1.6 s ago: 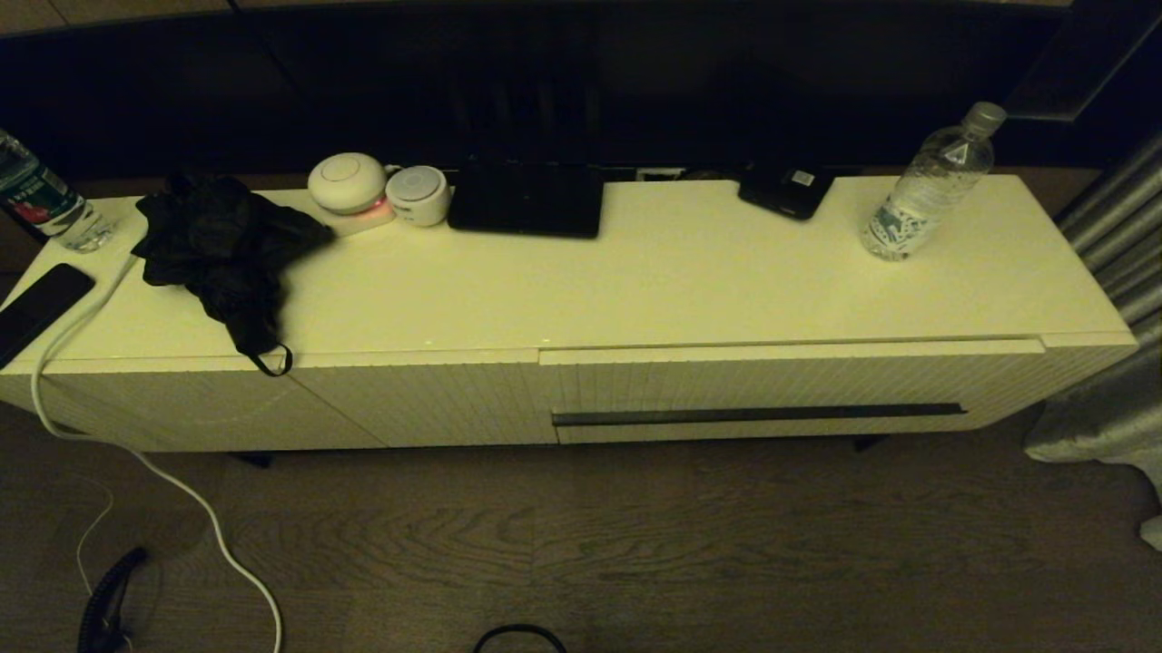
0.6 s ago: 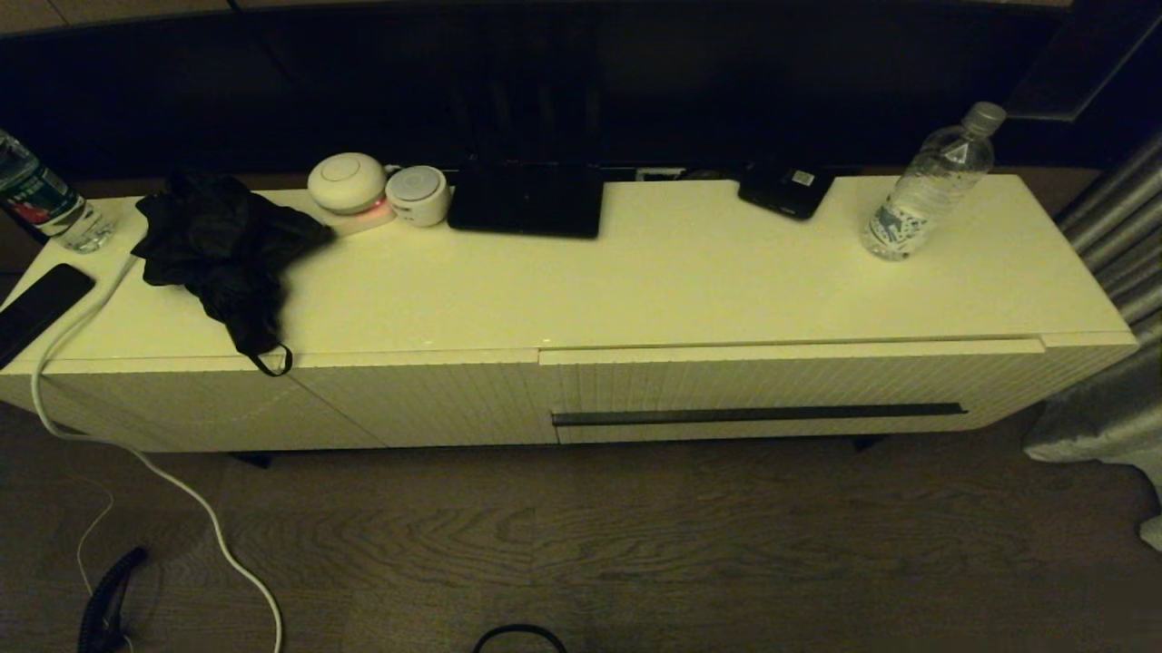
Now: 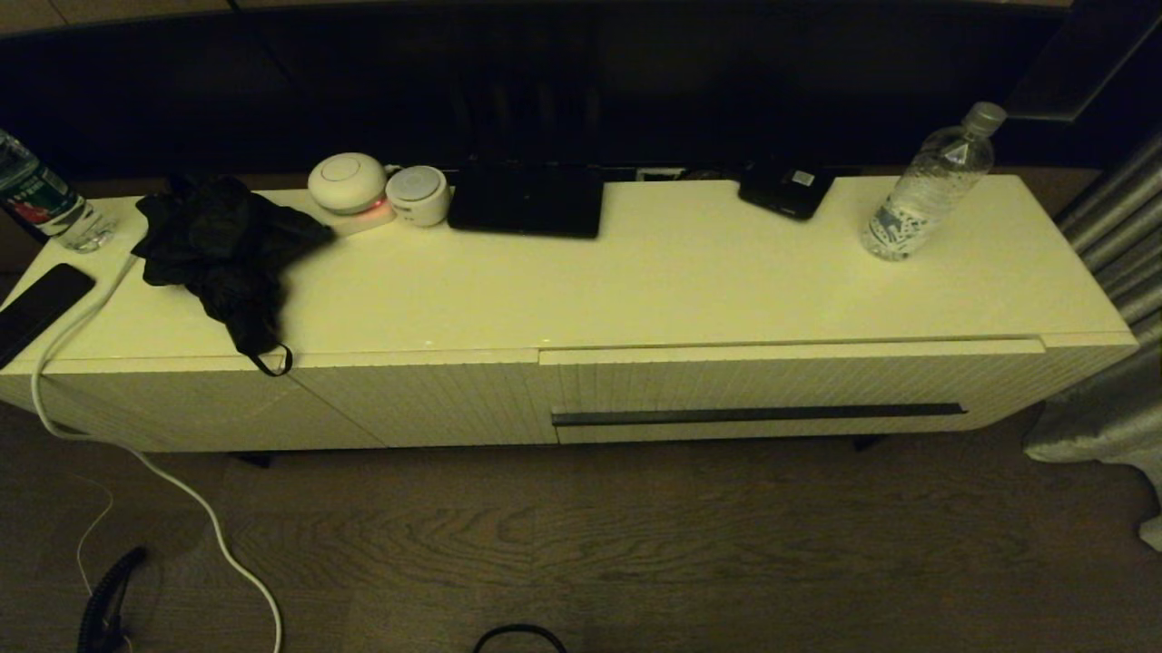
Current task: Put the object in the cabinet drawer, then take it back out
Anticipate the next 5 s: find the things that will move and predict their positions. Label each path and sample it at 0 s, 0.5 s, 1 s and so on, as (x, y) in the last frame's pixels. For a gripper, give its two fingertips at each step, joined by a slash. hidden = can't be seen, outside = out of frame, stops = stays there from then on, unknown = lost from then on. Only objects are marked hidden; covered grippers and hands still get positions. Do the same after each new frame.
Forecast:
robot's right gripper: outside outside (1019, 400)/(1020, 397) (866, 490)/(866, 488) (849, 504)/(849, 502) (843, 528)/(842, 526) (826, 529)/(825, 527) (820, 515)/(820, 513) (825, 534)/(814, 488) (828, 544)/(810, 470) (812, 533)/(799, 453)

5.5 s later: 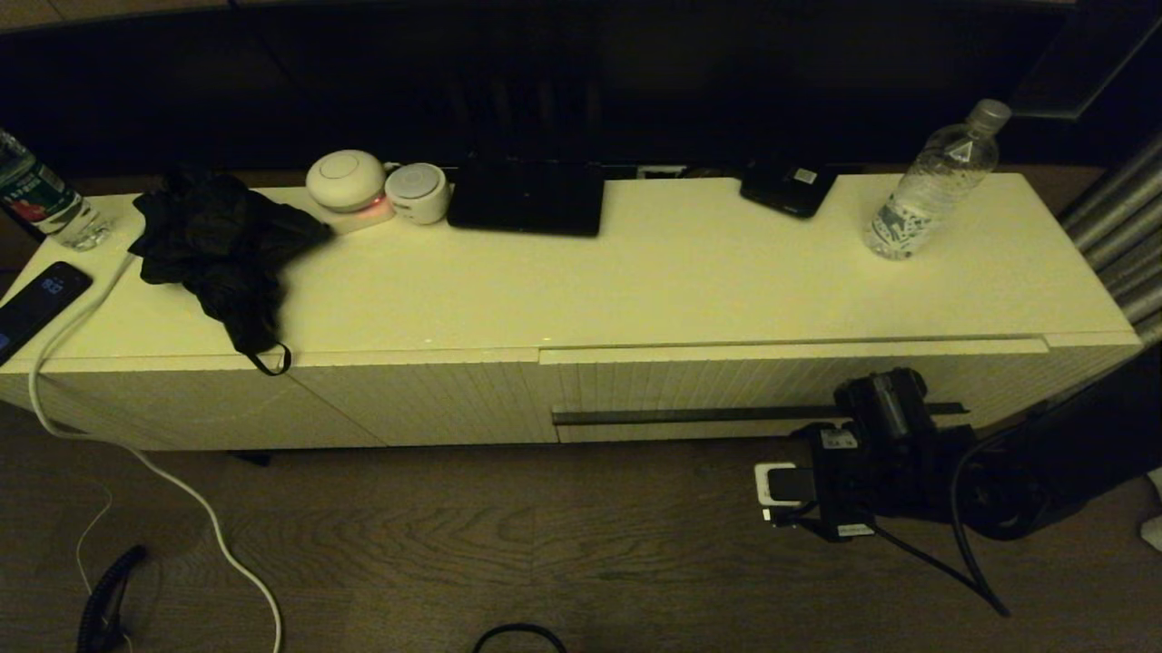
white cabinet drawer: (773, 330) (773, 330) (773, 330) (773, 329) (772, 328) (772, 327) (776, 341) (781, 360) (792, 395) stops
robot's right gripper: (800, 516)/(791, 437) (789, 502)/(784, 424) (785, 490)/(782, 415) (778, 474)/(778, 401) (773, 464)/(776, 394) (777, 475)/(778, 404) (785, 503)/(783, 429) (799, 542)/(792, 462) (820, 593)/(808, 504) (841, 599)/(830, 499) (919, 601)/(892, 473)

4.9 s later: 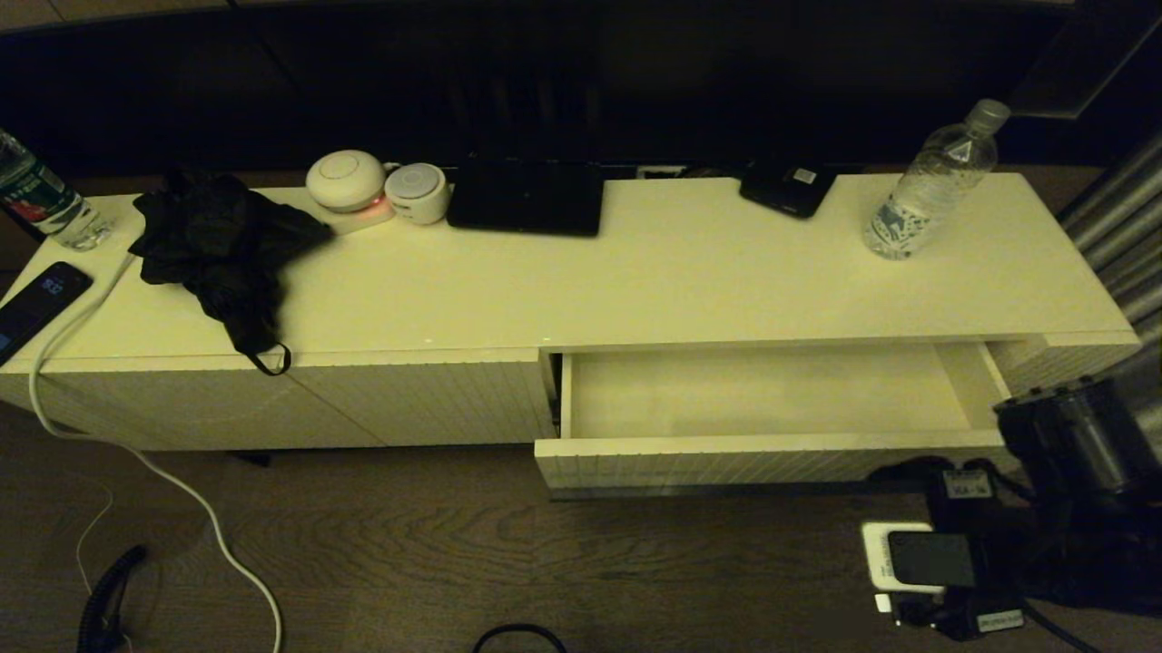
white cabinet drawer: (792, 395) (792, 395) (792, 395) (792, 395) (792, 395) (792, 395) (792, 395) (794, 404) (798, 420) (803, 438) (808, 457)
robot's right gripper: (892, 601)/(873, 482) (946, 543)/(927, 460) (891, 444)/(891, 441) (838, 419)/(838, 417) (807, 393)/(807, 391) (795, 387)/(795, 386) (806, 412)/(806, 410) (824, 443)/(823, 441) (838, 493)/(837, 491) (852, 540)/(851, 538) (858, 540)/(857, 538)

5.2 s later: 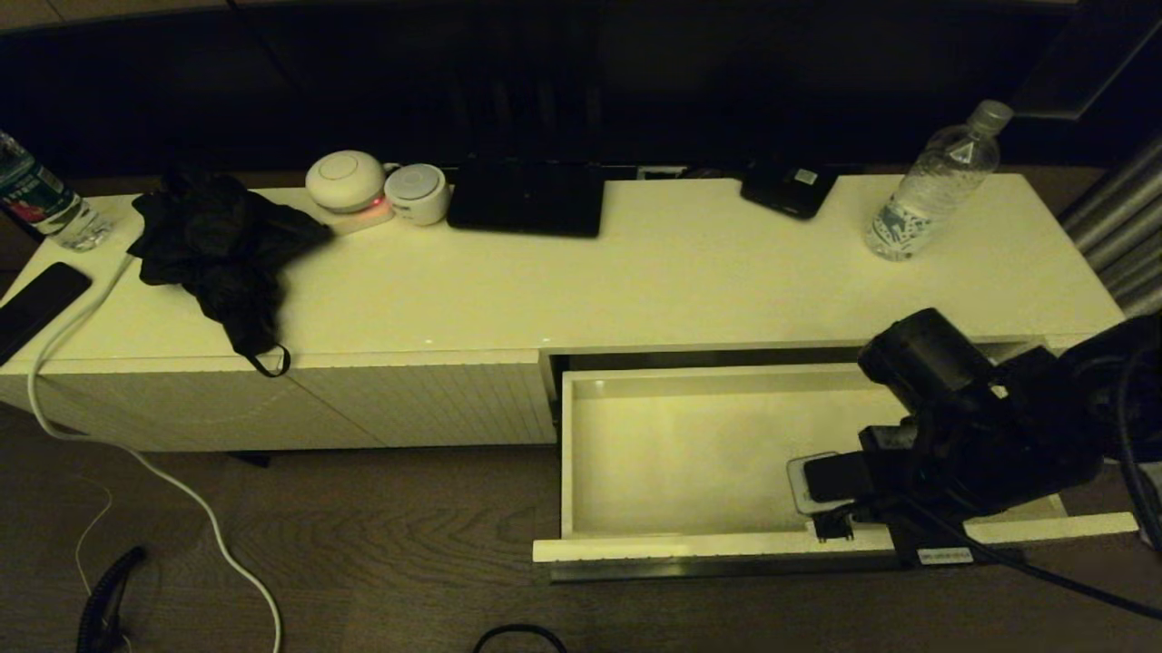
robot's right gripper: (859, 517)/(858, 515) (929, 405)/(930, 403) (1135, 369)/(1138, 367) outside (1136, 367)/(1140, 368) (1098, 340)/(1101, 340) (1116, 353)/(1119, 353) (1035, 379)/(1054, 383) (964, 350)/(1048, 369) (934, 290)/(1036, 317) (938, 238)/(1049, 265)

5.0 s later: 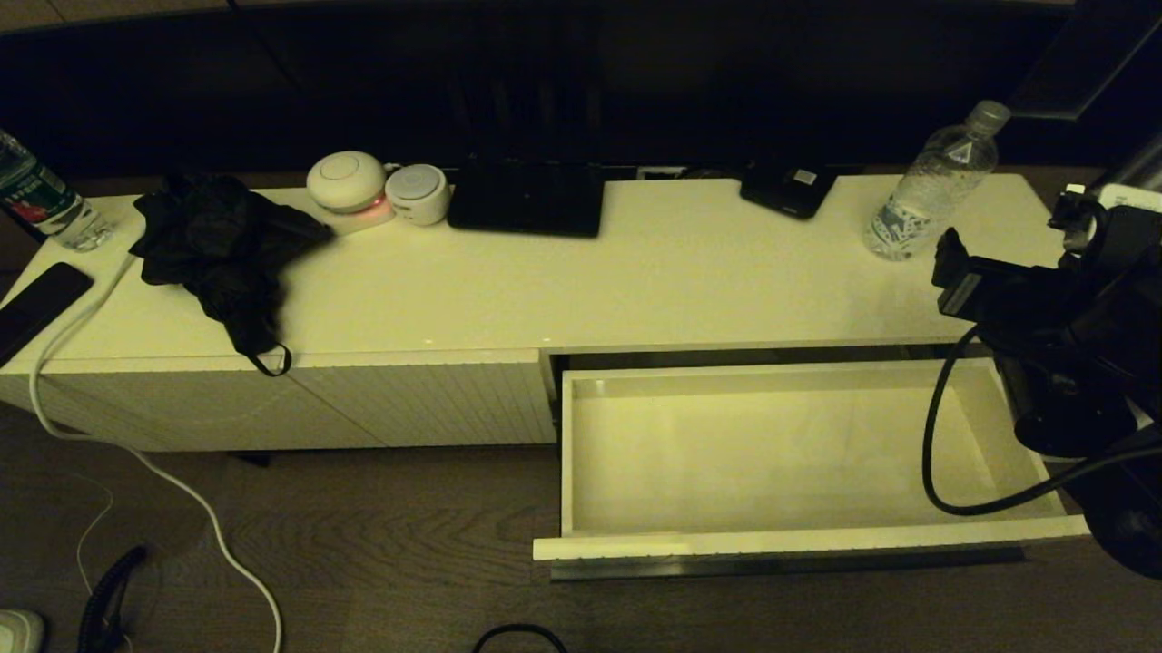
robot's right gripper: (938, 238)/(1049, 265) (931, 224)/(1039, 252) (924, 199)/(1030, 227) (934, 179)/(1039, 207) (934, 172)/(1038, 199) (950, 181)/(1012, 197) (974, 194)/(977, 195) (975, 197)/(977, 197) (964, 205)/(1008, 217) (954, 191)/(1039, 214) (950, 190)/(1050, 218)

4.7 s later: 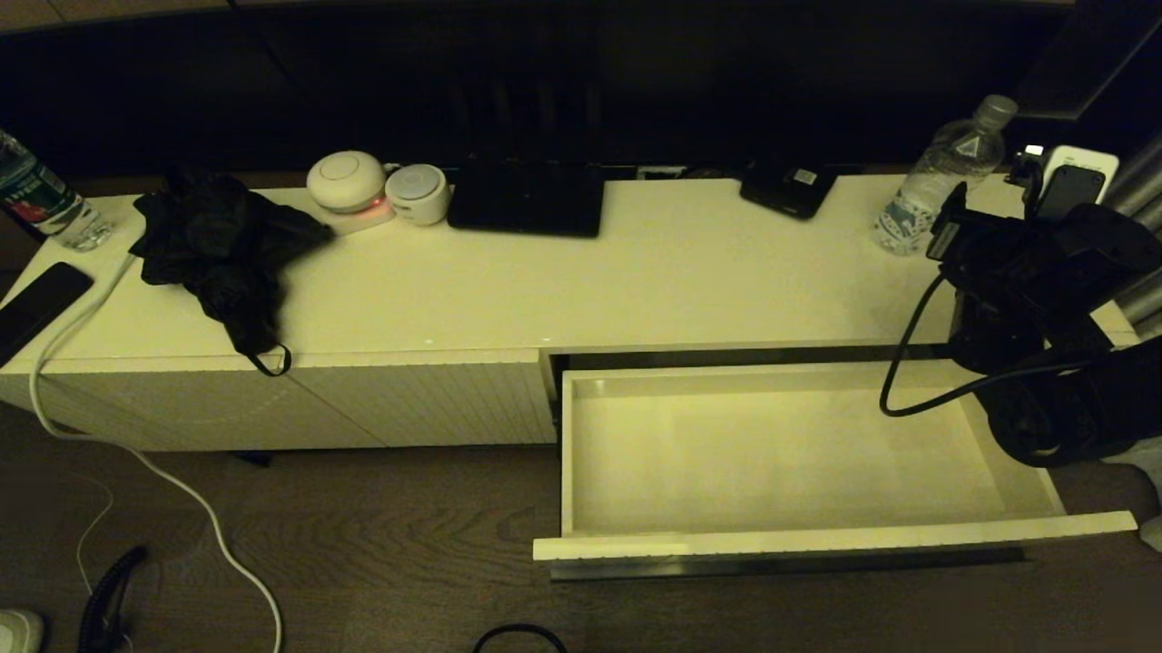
robot's right gripper: (949, 192)/(1043, 217) (958, 188)/(1064, 216) (981, 191)/(1093, 221) (961, 181)/(1070, 212) (932, 172)/(1033, 200) (922, 169)/(1018, 197) (925, 168)/(1021, 197) (927, 170)/(1022, 199) (931, 166)/(1027, 196) (947, 176)/(1010, 197) (977, 188)/(979, 189)

